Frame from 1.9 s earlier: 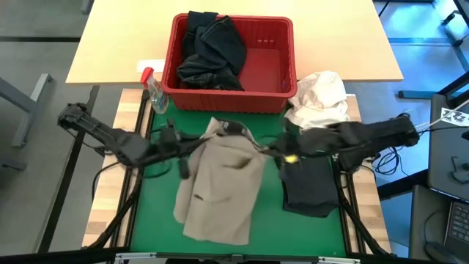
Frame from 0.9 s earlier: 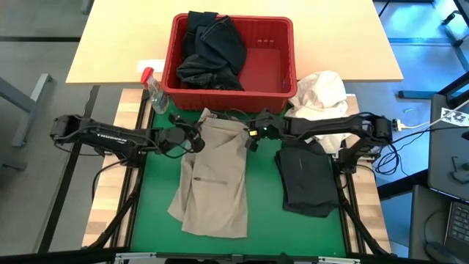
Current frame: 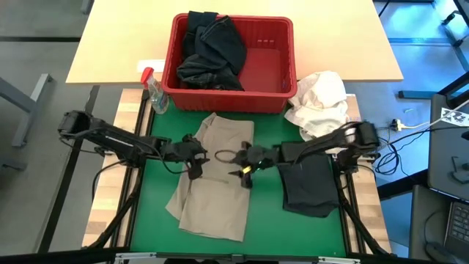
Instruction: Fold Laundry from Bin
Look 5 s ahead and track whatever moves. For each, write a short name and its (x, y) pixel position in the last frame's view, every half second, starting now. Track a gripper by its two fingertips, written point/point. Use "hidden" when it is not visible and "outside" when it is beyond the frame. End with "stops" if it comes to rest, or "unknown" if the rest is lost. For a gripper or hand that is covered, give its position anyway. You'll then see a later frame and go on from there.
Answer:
beige shorts: (215, 179) (220, 175) (222, 175) (222, 175) (222, 175) (219, 175) (206, 170) (187, 166) (181, 166) (182, 166) (191, 166)
left gripper: (210, 160)/(207, 150) (204, 155)/(203, 153) (204, 144)/(203, 142) (204, 143)/(202, 137) (204, 140)/(202, 136) (200, 134)/(198, 132) (195, 126)/(193, 124) (188, 122)/(186, 120) (186, 121)/(184, 118) (188, 129)/(186, 125) (193, 150)/(192, 147)
right gripper: (228, 173)/(229, 161) (235, 173)/(235, 168) (244, 161)/(244, 150) (241, 163)/(243, 151) (240, 164)/(243, 152) (240, 164)/(243, 152) (240, 164)/(243, 152) (240, 164)/(243, 152) (240, 164)/(243, 152) (237, 166)/(239, 153) (226, 167)/(227, 155)

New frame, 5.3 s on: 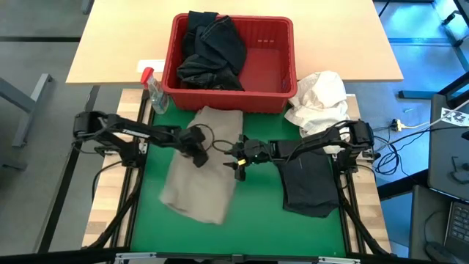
beige shorts: (204, 165) (225, 168) (229, 169) (229, 163) (227, 164) (226, 166) (226, 167) (228, 168) stops
left gripper: (200, 149)/(199, 146) (213, 159)/(212, 151) (202, 172)/(202, 161) (197, 165)/(197, 159) (199, 172)/(199, 165) (199, 173)/(198, 163) (199, 164)/(195, 154) (206, 167)/(200, 156) (213, 169)/(205, 158) stops
right gripper: (223, 164)/(224, 152) (227, 169)/(228, 157) (231, 174)/(232, 164) (232, 164)/(233, 154) (228, 166)/(230, 155) (225, 170)/(227, 159) (226, 171)/(228, 160) (226, 171)/(228, 160) (226, 171)/(228, 160) (225, 171)/(227, 160) (228, 177)/(228, 166)

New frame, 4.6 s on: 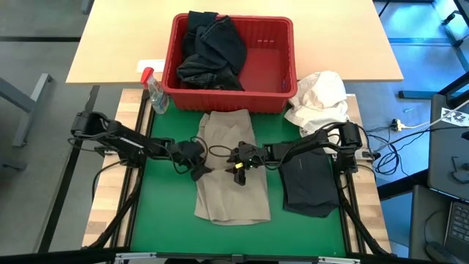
beige shorts: (231, 169) (231, 169) (230, 171) (211, 169) (198, 166) (194, 165) (193, 166) (203, 166) stops
left gripper: (215, 169)/(207, 158) (215, 169)/(207, 158) (210, 166)/(203, 156) (196, 156)/(192, 151) (185, 149)/(183, 146) (183, 146)/(181, 143) (186, 145)/(182, 139) (184, 164)/(181, 151) (182, 180)/(182, 169) (180, 195)/(182, 187) (176, 198)/(177, 195)
right gripper: (225, 171)/(227, 160) (229, 178)/(229, 167) (234, 177)/(234, 165) (234, 175)/(235, 164) (233, 174)/(234, 163) (230, 174)/(231, 162) (225, 173)/(226, 162) (234, 157)/(234, 151) (233, 158)/(233, 151) (228, 164)/(229, 155) (226, 166)/(228, 158)

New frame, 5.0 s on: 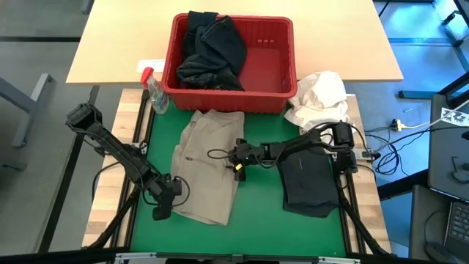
beige shorts: (204, 167) (204, 167) (204, 167) (202, 167) (201, 167) (204, 168) (203, 168) (197, 167) stops
left gripper: (176, 198)/(177, 195) (175, 198)/(177, 195) (173, 198)/(174, 195) (168, 200)/(170, 197) (167, 199)/(171, 194) (179, 183)/(188, 169) (188, 160)/(189, 149) (188, 145)/(187, 141) (196, 125)/(197, 116) (193, 112)/(193, 102) (193, 110)/(193, 100)
right gripper: (226, 166)/(228, 158) (226, 166)/(228, 158) (226, 167)/(228, 158) (226, 168)/(228, 159) (226, 168)/(227, 159) (223, 166)/(224, 155) (225, 171)/(226, 160) (234, 161)/(236, 151) (245, 126)/(246, 114) (243, 116)/(242, 103) (244, 119)/(242, 107)

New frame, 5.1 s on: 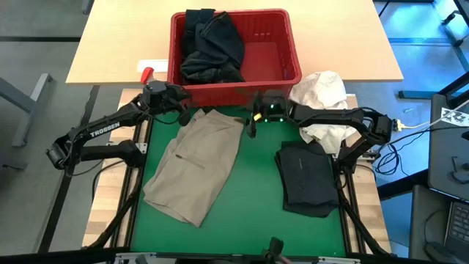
beige shorts: (195, 168) (195, 168) (195, 168) (203, 170) (212, 172) (222, 174) (224, 175) (224, 175) (224, 175) (215, 171) (194, 167)
left gripper: (193, 110)/(193, 100) (195, 125)/(194, 116) (197, 141)/(195, 132) (203, 146)/(199, 138) (208, 149)/(204, 141) (214, 152)/(209, 144) (206, 153)/(203, 149) (208, 154)/(206, 151) (209, 154)/(207, 152) (201, 146)/(199, 144) (190, 141)/(188, 139)
right gripper: (244, 120)/(243, 109) (232, 139)/(232, 127) (221, 157)/(221, 146) (228, 161)/(228, 151) (239, 162)/(239, 153) (251, 163)/(250, 155) (255, 166)/(255, 161) stops

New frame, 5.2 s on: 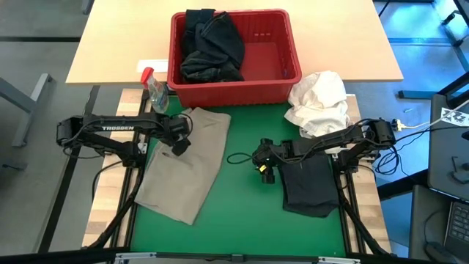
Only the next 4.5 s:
beige shorts: (184, 165) (186, 171) (188, 178) (190, 186) (196, 182) (201, 172) (203, 167) stops
left gripper: (186, 139)/(185, 137) (192, 158)/(192, 155) (198, 177)/(199, 173) (199, 188)/(200, 184) (192, 184)/(193, 181) (189, 172)/(192, 165) (194, 160)/(196, 148) (210, 158)/(204, 149) (214, 164)/(207, 154) (213, 166)/(209, 158)
right gripper: (255, 166)/(255, 162) (244, 167)/(244, 161) (234, 169)/(234, 159) (229, 171)/(229, 161) (239, 174)/(239, 167) (251, 166)/(251, 159) (259, 153)/(259, 143) (258, 148)/(256, 141) (255, 149)/(251, 137) (254, 149)/(250, 136)

